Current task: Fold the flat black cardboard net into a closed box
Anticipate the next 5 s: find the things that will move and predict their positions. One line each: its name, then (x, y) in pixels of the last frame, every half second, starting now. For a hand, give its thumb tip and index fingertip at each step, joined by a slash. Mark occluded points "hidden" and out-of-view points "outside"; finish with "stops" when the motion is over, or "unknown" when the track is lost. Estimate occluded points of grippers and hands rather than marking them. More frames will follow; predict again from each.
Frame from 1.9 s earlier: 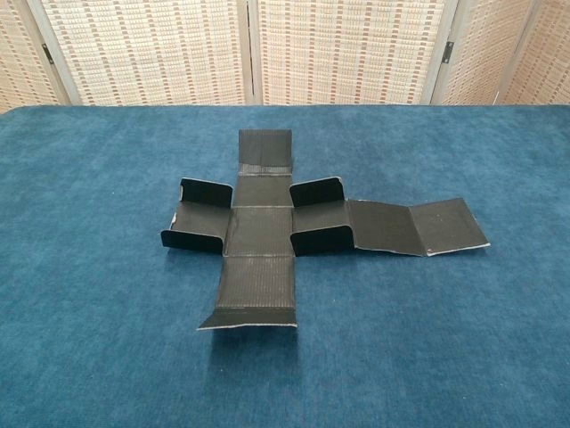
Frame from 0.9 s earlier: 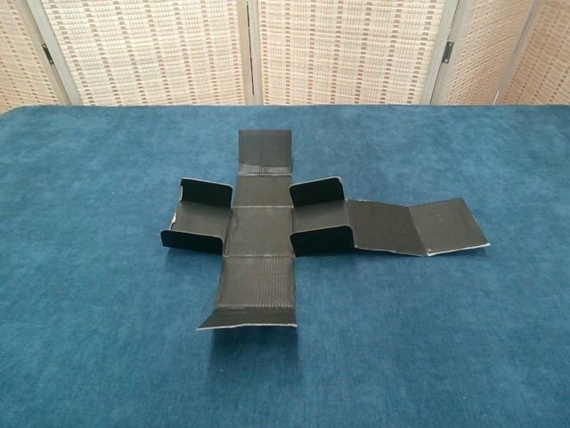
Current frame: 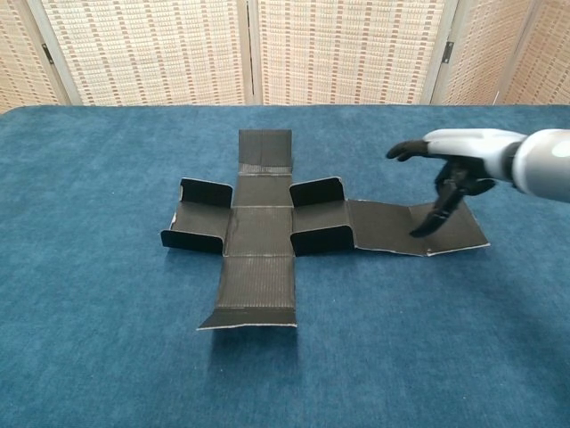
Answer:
black cardboard box net: (289, 231) (289, 231) (289, 231) (285, 229) (273, 233) (264, 239) (261, 241) (265, 241) (265, 245) stops
left robot hand: outside outside outside outside (1, 186)/(28, 131) (66, 215)/(103, 140) (128, 237)/(166, 158) (159, 242)/(199, 160) (185, 248)/(219, 160) (197, 263)/(229, 175) (209, 275)/(237, 193)
right robot hand: (411, 235)/(387, 156) (381, 257)/(357, 187) (375, 257)/(355, 192) (366, 253)/(348, 193) (349, 248)/(331, 188) (338, 252)/(320, 191) (337, 256)/(317, 195) (333, 244)/(312, 185) (322, 226)/(283, 169) (312, 213)/(252, 164) (306, 208)/(232, 169)

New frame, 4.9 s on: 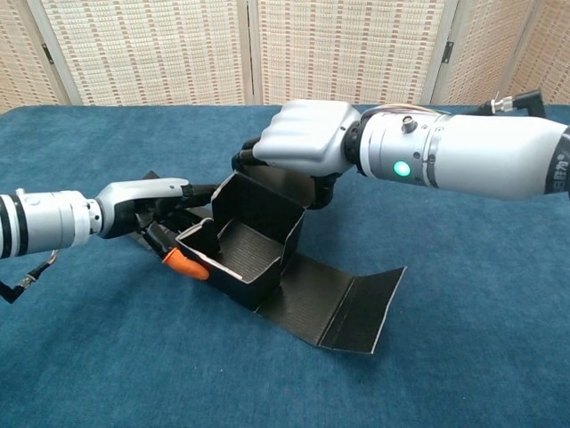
black cardboard box net: (262, 247) (260, 244) (254, 237) (230, 195) (177, 112) (170, 90) (173, 103) (174, 121) (187, 152) (203, 185) (212, 216)
left robot hand: (208, 276)/(236, 192) (219, 275)/(242, 202) (213, 266)/(232, 197) (188, 223)/(204, 175) (145, 122)/(175, 111) (139, 93)/(176, 94) (146, 122)/(178, 122) (154, 160)/(178, 136) (166, 197)/(186, 149) (178, 233)/(199, 167) (192, 266)/(219, 195)
right robot hand: (306, 207)/(233, 167) (303, 212)/(224, 180) (310, 201)/(232, 165) (357, 128)/(291, 43) (418, 105)/(385, 3) (327, 61)/(309, 0) (253, 36)/(232, 0) (245, 70)/(200, 0) (249, 134)/(175, 38) (253, 199)/(158, 93) (262, 245)/(179, 159)

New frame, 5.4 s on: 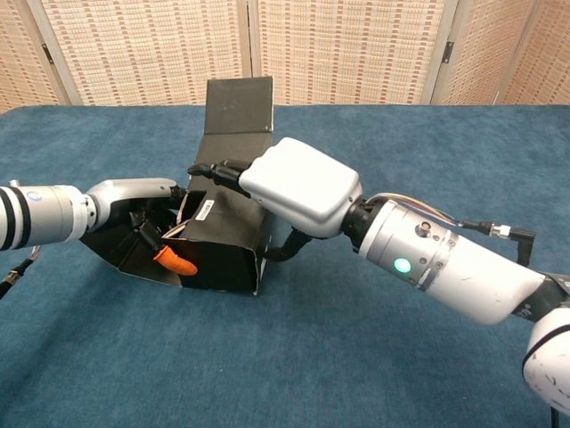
black cardboard box net: (214, 223) (216, 222) (218, 226) (222, 229) (225, 229) (229, 229) (232, 227) (232, 228) (235, 229) stops
left robot hand: (196, 271)/(223, 200) (198, 273)/(226, 198) (200, 276)/(229, 199) (203, 278)/(232, 200) (205, 279)/(234, 201) (207, 279)/(236, 201) (207, 279)/(237, 201) (207, 280)/(237, 202) (209, 280)/(239, 202) stops
right robot hand: (262, 254)/(188, 171) (259, 253)/(185, 173) (261, 255)/(193, 186) (263, 257)/(200, 193) (267, 262)/(203, 196) (270, 263)/(208, 200) (271, 257)/(215, 203) (271, 259)/(228, 215) (274, 261)/(230, 217) (274, 265)/(231, 217) (276, 263)/(237, 223)

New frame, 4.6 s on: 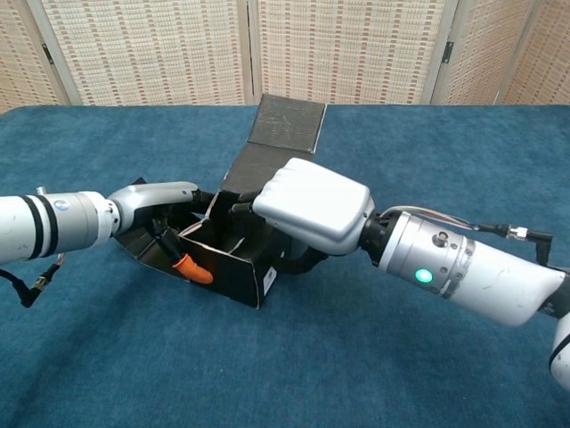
black cardboard box net: (237, 229) (239, 230) (239, 230) (242, 228) (244, 226) (244, 226) (244, 226) (241, 224) (234, 213) (231, 207) (233, 155)
left robot hand: (212, 281)/(241, 203) (214, 280)/(242, 204) (214, 281)/(242, 204) (215, 279)/(243, 199) (215, 276)/(241, 192) (194, 259)/(219, 167) (166, 237)/(193, 139) (162, 227)/(188, 130) (159, 224)/(187, 130) (152, 218)/(178, 122) (143, 215)/(153, 173)
right robot hand: (274, 264)/(232, 216) (277, 263)/(238, 225) (277, 263)/(243, 231) (293, 259)/(239, 211) (311, 250)/(235, 185) (337, 255)/(280, 169) (345, 281)/(337, 185) (275, 276)/(293, 198) (256, 262)/(277, 189) (246, 253)/(269, 185) (234, 195)/(270, 145)

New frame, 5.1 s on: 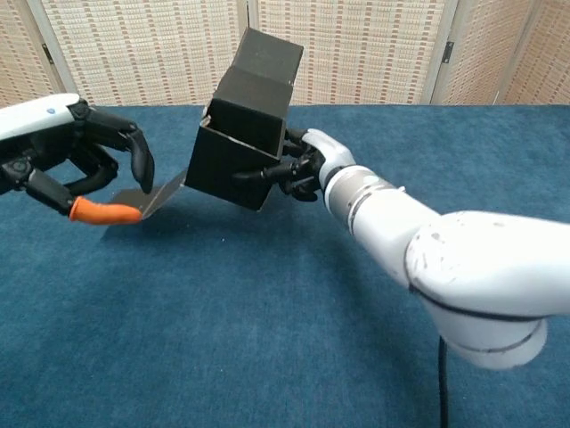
black cardboard box net: (234, 138) (235, 87) (252, 120) (250, 156) (255, 187) (259, 210) (262, 215) (262, 217) (262, 220) stops
left robot hand: (141, 216)/(147, 192) (165, 297)/(202, 254) (142, 170)/(165, 111) (166, 150)/(197, 96) (192, 195)/(224, 160) (216, 230)/(246, 204) (216, 241)/(247, 214) (213, 250)/(251, 215) (210, 258)/(241, 221) (212, 269)/(241, 238) (215, 269)/(238, 243)
right robot hand: (232, 177)/(272, 132) (239, 112)/(280, 90) (265, 153)/(298, 119) (256, 196)/(287, 143) (267, 232)/(287, 169) (267, 259)/(285, 189) (273, 266)/(287, 193) (273, 270)/(285, 193) (275, 272)/(287, 195) (276, 276)/(288, 198) (273, 277)/(287, 198)

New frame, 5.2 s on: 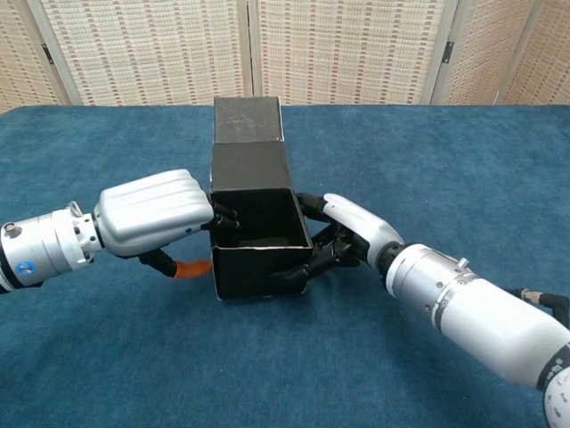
black cardboard box net: (258, 221) (261, 219) (265, 206) (257, 210) (251, 217) (252, 216) (256, 214) (256, 214) (258, 212) (257, 201) (237, 169)
left robot hand: (216, 265)/(235, 241) (210, 263)/(236, 233) (198, 232)/(247, 176) (180, 218)/(226, 137) (166, 227)/(201, 138) (180, 259)/(206, 180) (208, 266)/(228, 188) (213, 272)/(235, 198) (231, 267)/(245, 200) (229, 251)/(243, 187) (205, 226)/(219, 159)
right robot hand: (271, 276)/(286, 198) (273, 273)/(289, 196) (275, 259)/(293, 186) (276, 265)/(292, 188) (299, 255)/(311, 167) (355, 165)/(366, 63) (370, 127)/(386, 24) (374, 137)/(389, 36) (381, 142)/(395, 45) (381, 146)/(400, 65) (358, 156)/(380, 101)

